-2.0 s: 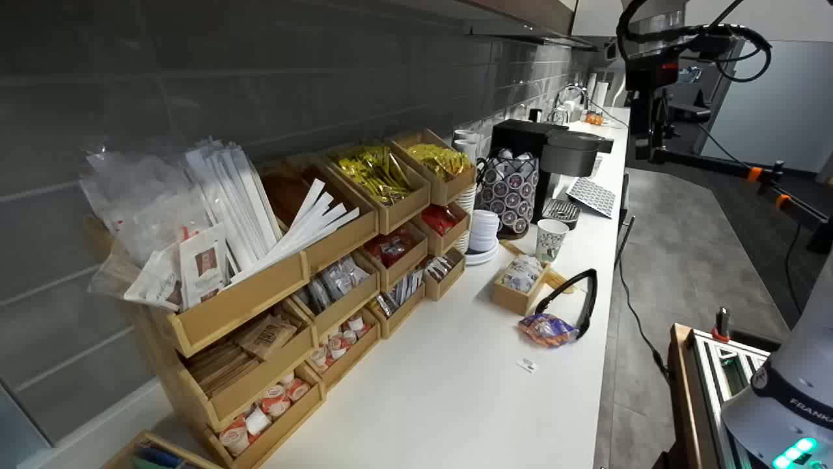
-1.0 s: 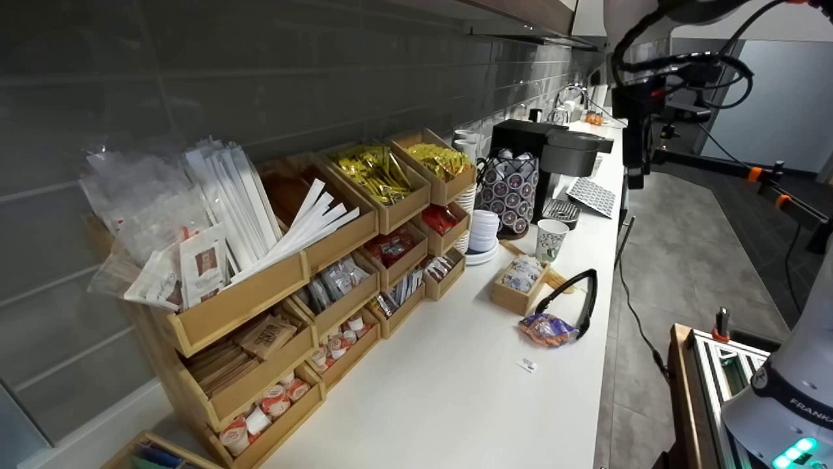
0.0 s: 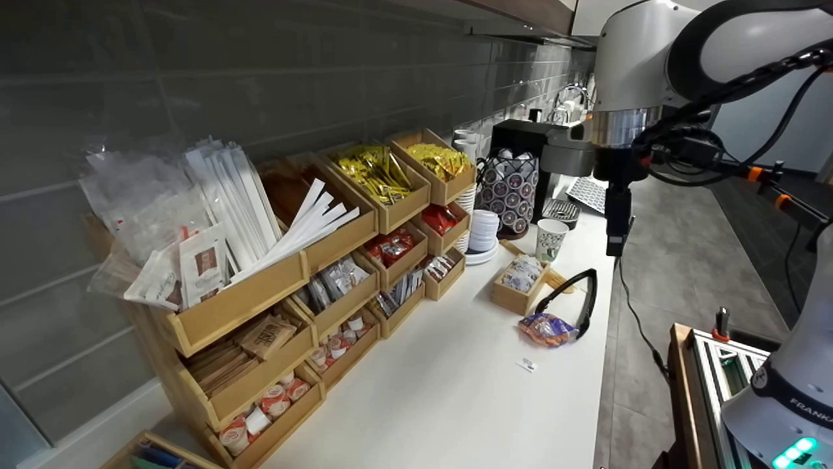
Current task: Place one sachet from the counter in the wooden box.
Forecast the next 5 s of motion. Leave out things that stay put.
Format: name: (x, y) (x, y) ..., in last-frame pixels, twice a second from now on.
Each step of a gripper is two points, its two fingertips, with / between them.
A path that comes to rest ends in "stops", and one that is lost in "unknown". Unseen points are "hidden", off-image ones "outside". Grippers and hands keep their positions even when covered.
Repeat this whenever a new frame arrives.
gripper: (612, 235)/(614, 255) (590, 263)/(589, 284) (565, 296)/(562, 318) (559, 302)/(554, 324) (546, 307)/(541, 331) (532, 327)/(526, 354) (534, 342)/(525, 369) (534, 353)/(527, 374) (530, 357)/(525, 371) (525, 359)/(524, 363) (523, 360)/(522, 360)

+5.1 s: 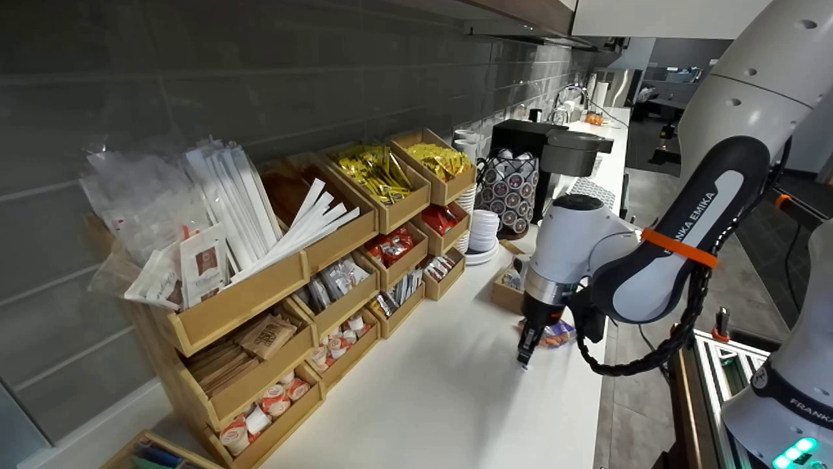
small white sachet: (525, 365) (523, 365) (523, 365) (523, 365) (523, 365) (521, 359) (513, 327) (515, 288) (518, 265) (525, 258) (530, 258)
gripper: (522, 360)/(522, 360) (519, 358)/(519, 358) (523, 351)/(517, 367) (523, 354)/(518, 368) (520, 361)/(520, 362) (518, 359)/(518, 360) (510, 325)/(509, 325) (514, 286)/(514, 286) (518, 262)/(517, 262) (525, 254)/(525, 255) (531, 255)/(531, 255)

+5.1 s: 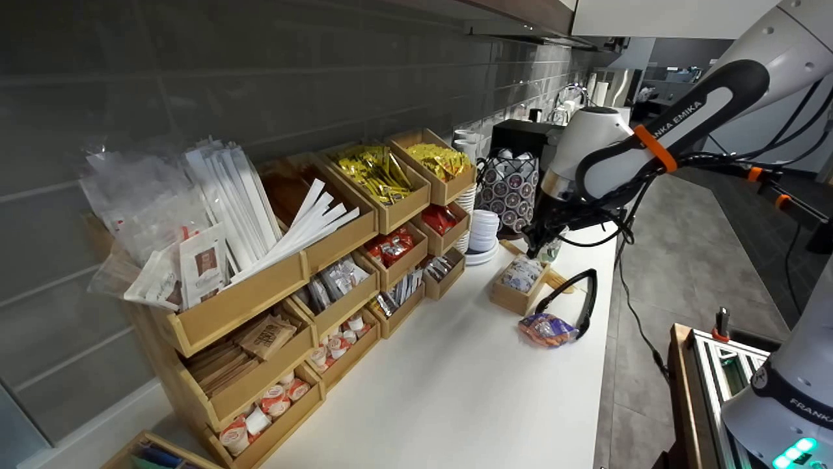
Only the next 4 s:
gripper: (531, 256)/(531, 256) (527, 262)/(526, 262) (522, 268)/(521, 268) (520, 273)/(516, 275) (524, 265)/(506, 272) (525, 253)/(502, 261) (532, 246)/(509, 254) (545, 240)/(522, 249) (549, 237)/(525, 245)

